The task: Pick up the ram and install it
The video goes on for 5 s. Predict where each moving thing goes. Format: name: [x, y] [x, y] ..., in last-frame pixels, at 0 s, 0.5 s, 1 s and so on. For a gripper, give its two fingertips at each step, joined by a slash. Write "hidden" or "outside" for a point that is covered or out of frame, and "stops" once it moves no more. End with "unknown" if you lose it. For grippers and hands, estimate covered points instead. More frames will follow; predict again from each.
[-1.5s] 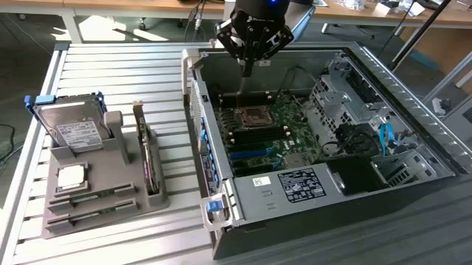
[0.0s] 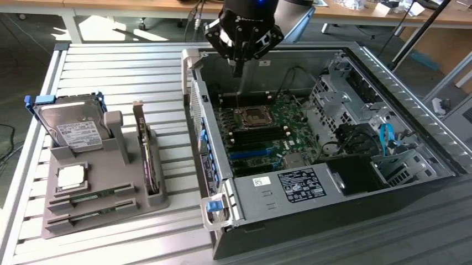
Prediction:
gripper: [238, 73]/[237, 73] [234, 73]/[233, 73] [223, 73]/[222, 73] [213, 74]/[212, 74] [204, 74]/[203, 74] [198, 75]/[197, 75] [186, 75]/[185, 75] [173, 76]/[172, 76] [162, 76]/[161, 76] [143, 77]/[142, 77] [128, 78]/[127, 78]

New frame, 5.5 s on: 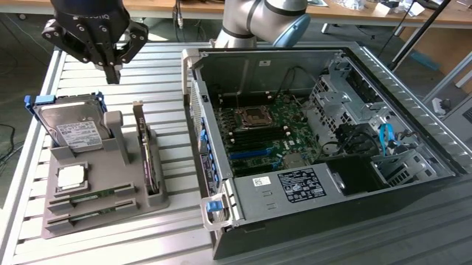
gripper: [113, 79]/[112, 79] [110, 79]/[109, 79] [110, 82]/[109, 82] [109, 86]/[108, 86] [109, 91]/[108, 91] [109, 96]/[108, 96] [109, 101]/[108, 101] [108, 107]/[107, 107] [108, 112]/[107, 112] [108, 117]/[107, 117] [107, 122]/[106, 122]

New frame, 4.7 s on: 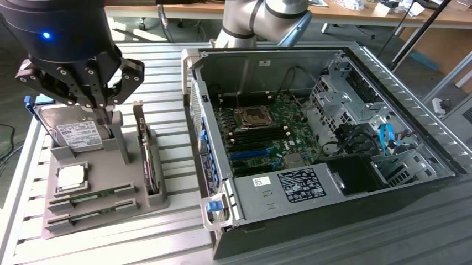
gripper: [107, 119]/[106, 119] [107, 123]/[106, 123] [107, 127]/[106, 127] [107, 129]/[106, 129] stops

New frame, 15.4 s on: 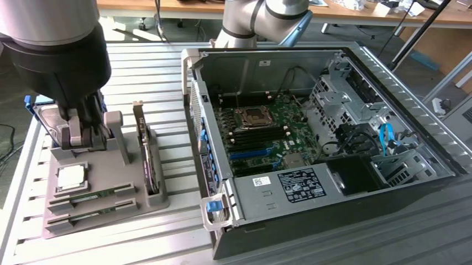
gripper: [99, 144]/[99, 145] [99, 146]/[99, 147] [100, 148]/[100, 149] [100, 150]/[100, 150] [100, 150]/[100, 150] [108, 149]/[108, 150] [109, 149]/[109, 150] [107, 150]/[107, 150] [102, 152]/[102, 153] [100, 155]/[100, 156] [99, 159]/[99, 159]

